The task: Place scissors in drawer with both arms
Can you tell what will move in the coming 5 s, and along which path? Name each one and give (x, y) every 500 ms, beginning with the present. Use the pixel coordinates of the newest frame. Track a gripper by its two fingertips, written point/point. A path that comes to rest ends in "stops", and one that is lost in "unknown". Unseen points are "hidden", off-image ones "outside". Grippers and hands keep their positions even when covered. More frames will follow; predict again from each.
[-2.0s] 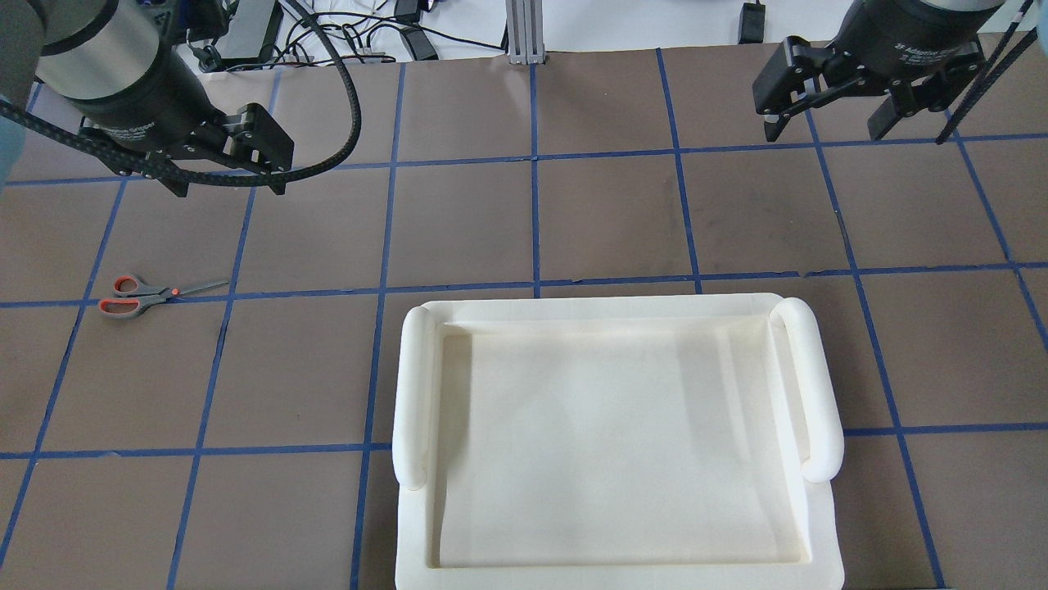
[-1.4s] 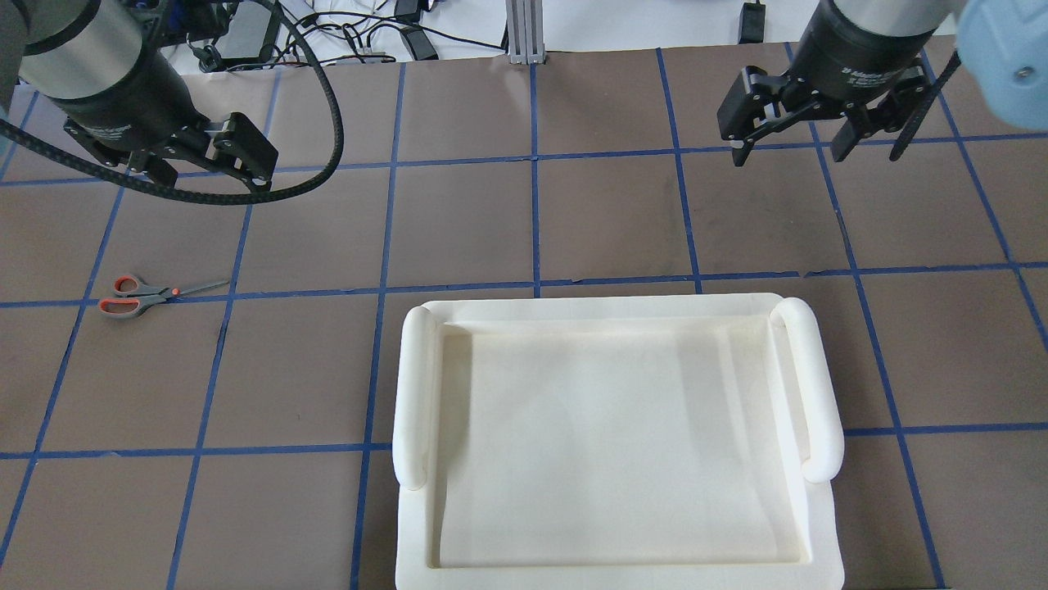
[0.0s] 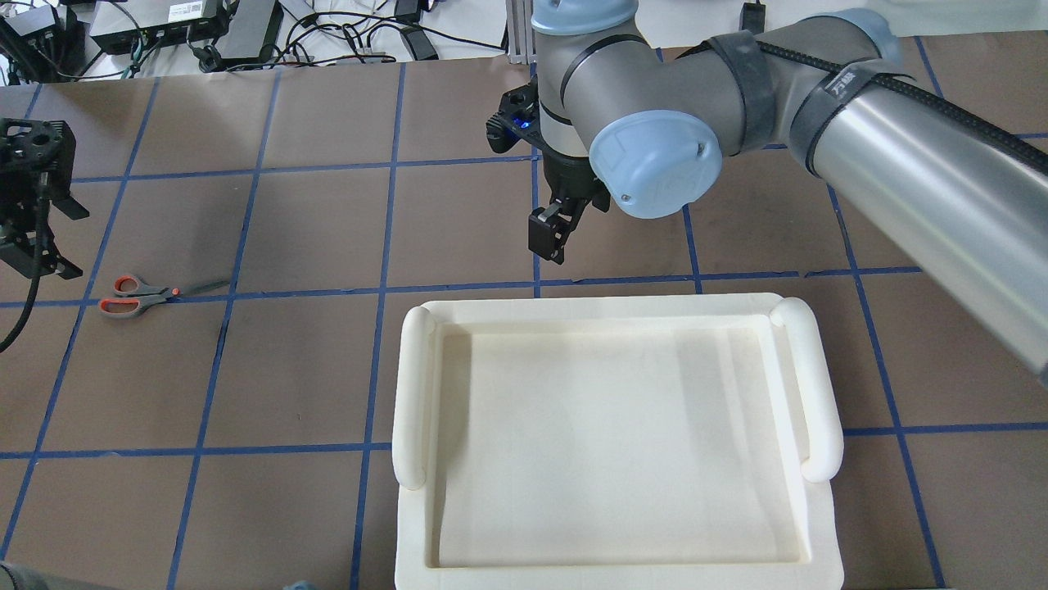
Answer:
wooden drawer with white handle: hidden hidden hidden hidden hidden hidden hidden (588, 357) (584, 338) (581, 327) (578, 307)
robot's left gripper: (85, 221)/(79, 275) (104, 233)/(87, 285) (122, 245)/(104, 295) (141, 261)/(123, 308) (148, 271)/(132, 317) (162, 268)/(146, 314) (165, 271)/(149, 315) (165, 273)/(151, 313) (166, 276)/(153, 313) stops
robot's right gripper: (558, 257)/(600, 211) (582, 280)/(586, 226) (589, 288)/(578, 241) (596, 316)/(584, 272) (597, 328)/(585, 284) (592, 334)/(584, 289) (589, 309)/(581, 260) (595, 275)/(587, 223) (588, 251)/(580, 198) (585, 235)/(577, 183) (582, 223)/(575, 171)

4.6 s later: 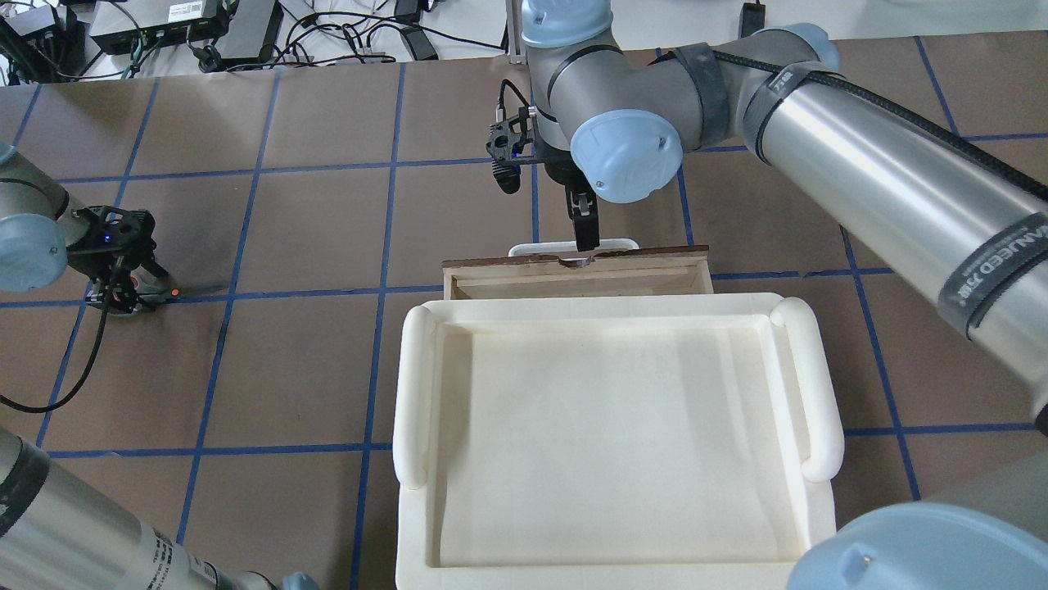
orange-handled scissors: (156, 293) (156, 293) (153, 291) (151, 278) (154, 259) (163, 232) (170, 223) (178, 215) (185, 209) (212, 205) (285, 199)
wooden drawer with white handle: (581, 326) (577, 301) (576, 291) (576, 288) (576, 288) (576, 288) (576, 288) (576, 285) (573, 276) stops
robot's left gripper: (166, 279)/(156, 308) (166, 283)/(158, 305) (164, 283)/(157, 301) (160, 278)/(154, 295) (162, 254)/(156, 271) (166, 228)/(161, 246) (179, 212)/(173, 230) (184, 209)/(178, 227) (189, 203)/(184, 221) (193, 193)/(187, 212) (238, 178)/(235, 198)
robot's right gripper: (584, 232)/(576, 180) (582, 222)/(574, 170) (581, 213)/(574, 162) (583, 203)/(577, 152) (582, 195)/(577, 144) (586, 207)/(580, 156) (589, 217)/(580, 168) (585, 211)/(576, 162) (585, 199)/(577, 149) (591, 180)/(584, 126) (652, 126)/(656, 62)

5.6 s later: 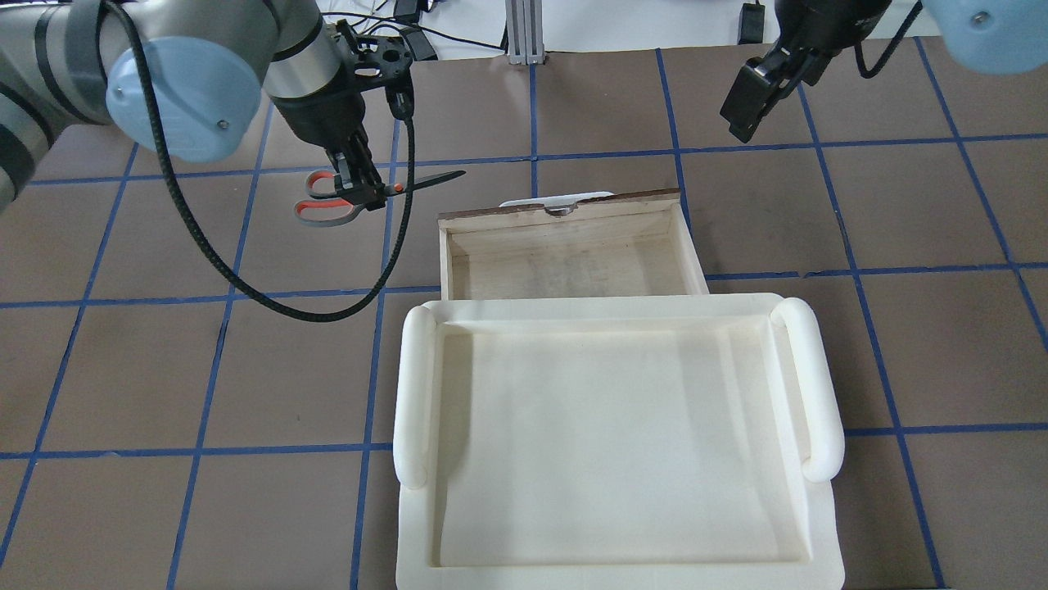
orange-handled scissors: (372, 192) (451, 209) (513, 234) (531, 253) (543, 268) (552, 279) (560, 287) stops
robot's left gripper: (372, 187)/(375, 207) (466, 208)/(472, 228) (520, 232)/(526, 252) (541, 261)/(547, 280) (548, 272)/(554, 291) (558, 285)/(563, 304) (550, 250)/(566, 304) (473, 162)/(503, 220) (336, 130)/(394, 169) (261, 178)/(343, 187) (218, 209)/(307, 209)
robot's right gripper: (740, 131)/(801, 79) (754, 162)/(846, 137) (751, 158)/(851, 149) (747, 154)/(848, 152) (747, 154)/(848, 151) (748, 153)/(848, 151) (747, 154)/(847, 151) (746, 153)/(846, 150) (743, 142)/(843, 142) stops

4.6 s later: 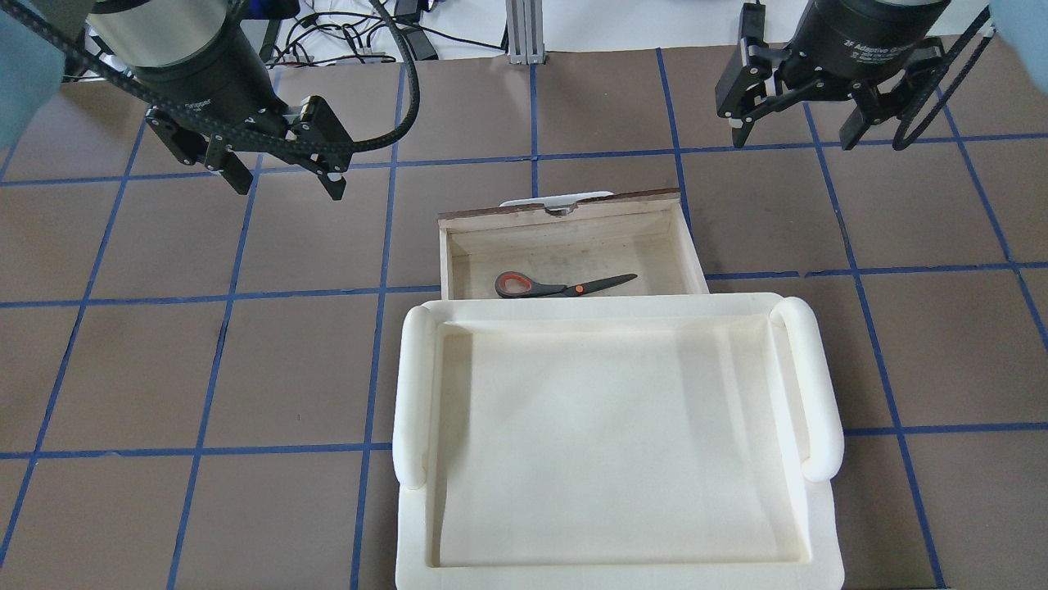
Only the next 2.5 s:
robot's left gripper: (254, 189)/(339, 193) (206, 213)/(296, 214) (187, 215)/(279, 214) (207, 196)/(297, 192) stops
robot's right gripper: (741, 139)/(840, 141) (741, 138)/(841, 139) (747, 122)/(846, 124) stops

